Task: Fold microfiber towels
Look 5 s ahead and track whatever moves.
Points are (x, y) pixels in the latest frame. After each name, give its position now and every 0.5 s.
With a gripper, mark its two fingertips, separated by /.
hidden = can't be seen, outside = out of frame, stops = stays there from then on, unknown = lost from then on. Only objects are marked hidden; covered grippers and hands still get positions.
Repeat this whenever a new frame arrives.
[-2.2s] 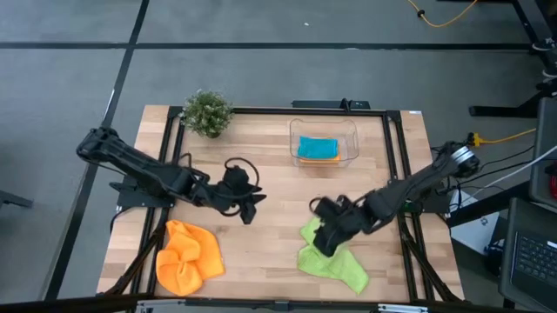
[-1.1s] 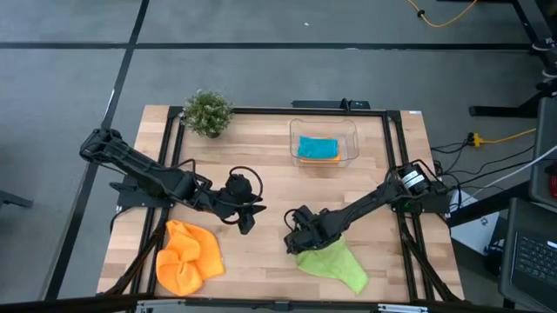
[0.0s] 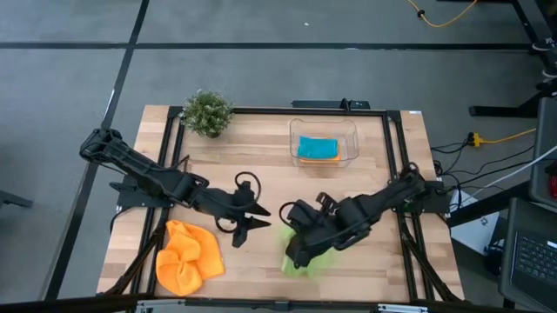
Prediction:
green microfiber towel: (308, 250) (295, 238) (281, 234) (278, 234) (279, 237) (278, 236) (278, 234) (278, 234) (279, 235) (280, 238) (282, 250)
robot's left gripper: (271, 216)/(271, 224) (281, 217)/(281, 226) (284, 213)/(284, 222) (286, 214)/(286, 223) (282, 218)/(282, 227) (263, 217)/(264, 226) (262, 216)/(264, 224) (263, 215)/(265, 223) (267, 215)/(269, 223) (272, 217)/(273, 225) (274, 225)/(274, 233)
robot's right gripper: (298, 227)/(298, 227) (288, 214)/(288, 214) (290, 217)/(290, 217) (287, 219)/(287, 219) (286, 224)/(286, 224) (286, 219)/(286, 219) (285, 216)/(285, 216) (285, 216)/(285, 216) (285, 217)/(285, 217) (285, 219)/(285, 219) (292, 247)/(292, 247)

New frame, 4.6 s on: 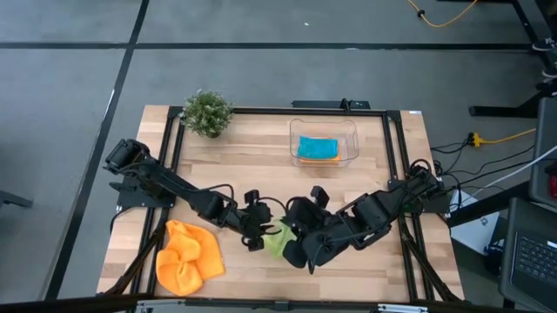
green microfiber towel: (280, 238) (283, 253) (292, 263) (298, 270) stops
robot's left gripper: (273, 217)/(274, 226) (274, 231)/(274, 240) (281, 244)/(280, 252) (284, 251)/(282, 260) (290, 254)/(288, 262) (308, 251)/(307, 258) stops
robot's right gripper: (283, 221)/(283, 221) (297, 249)/(297, 249) (310, 271)/(310, 271) (321, 293)/(321, 293) (319, 294)/(319, 294) (317, 285)/(317, 285) stops

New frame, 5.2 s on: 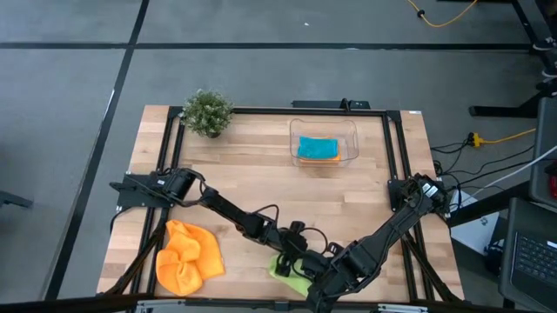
green microfiber towel: (298, 271) (301, 263) (294, 244) (294, 246) (297, 250) (301, 253) (302, 253) (303, 250) (303, 249) (302, 253) (296, 249)
robot's left gripper: (307, 256)/(306, 258) (307, 249)/(307, 249) (282, 222)/(282, 222) (281, 223)/(281, 224) (278, 226)/(278, 227) (303, 242)/(301, 249) (313, 232)/(310, 239) (310, 232)/(307, 239) (306, 219)/(305, 226) (309, 233)/(306, 240) (294, 227)/(292, 234)
robot's right gripper: (316, 283)/(316, 283) (322, 282)/(322, 282) (322, 267)/(322, 267) (321, 267)/(321, 267) (321, 267)/(321, 267) (320, 273)/(320, 273) (321, 274)/(321, 274) (321, 274)/(321, 274) (321, 274)/(321, 274) (322, 274)/(322, 274) (325, 249)/(326, 249)

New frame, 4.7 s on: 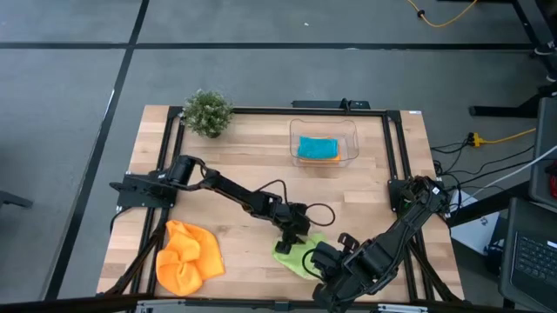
green microfiber towel: (301, 255) (292, 245) (284, 236) (277, 228) (277, 227) (277, 227) (277, 228) (277, 228) (277, 228) (276, 220) (272, 210)
robot's left gripper: (307, 236)/(304, 243) (286, 217)/(286, 224) (259, 208)/(259, 213) (265, 219)/(264, 225) (273, 208)/(272, 212) (271, 205)/(270, 211) (269, 212)/(267, 220) (273, 210)/(271, 218) (271, 213)/(271, 213) (266, 201)/(266, 201) (246, 182)/(246, 182)
robot's right gripper: (323, 270)/(323, 270) (323, 242)/(323, 242) (313, 245)/(313, 245) (310, 243)/(310, 243) (306, 246)/(306, 246) (305, 247)/(305, 247) (305, 246)/(305, 246) (305, 246)/(305, 246) (306, 247)/(306, 247) (310, 242)/(310, 242) (310, 215)/(310, 215)

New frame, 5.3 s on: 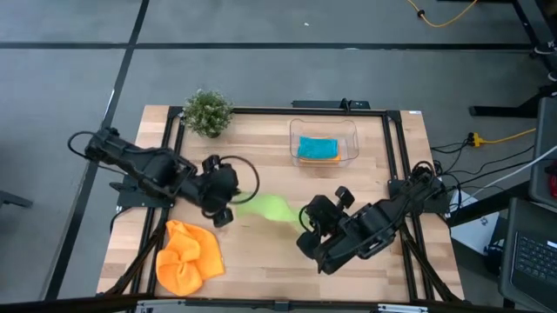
green microfiber towel: (268, 209) (271, 212) (275, 215) (277, 218) (277, 221) (277, 224) stops
robot's left gripper: (241, 192)/(241, 192) (235, 223)/(235, 223) (246, 197)/(246, 197) (251, 183)/(251, 183) (250, 188)/(250, 188) (247, 210)/(247, 210) (246, 221)/(246, 221) (245, 221)/(245, 227) (248, 224)/(248, 230) (236, 220)/(235, 224) (244, 214)/(243, 221)
robot's right gripper: (308, 213)/(308, 213) (312, 238)/(312, 238) (316, 205)/(316, 205) (315, 190)/(315, 190) (312, 202)/(312, 202) (306, 227)/(306, 227) (307, 240)/(307, 240) (307, 246)/(307, 246) stops

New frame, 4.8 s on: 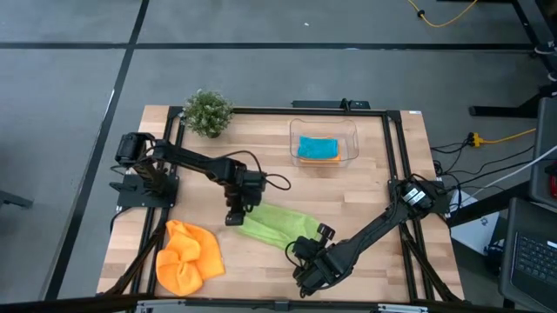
robot's left gripper: (242, 218)/(241, 223) (245, 210)/(244, 220) (250, 218)/(249, 227) (248, 219)/(247, 225) (244, 219)/(244, 219) (250, 187)/(250, 187) (255, 179)/(255, 179) (254, 194)/(254, 194) (249, 204)/(249, 204) (244, 213)/(244, 213) (242, 221)/(242, 222)
robot's right gripper: (304, 247)/(304, 247) (305, 249)/(305, 249) (305, 249)/(305, 249) (306, 250)/(306, 250) (307, 249)/(307, 249) (313, 217)/(313, 217) (319, 199)/(319, 199) (317, 217)/(317, 217) (310, 234)/(310, 234) (307, 239)/(307, 239) (308, 247)/(309, 247)

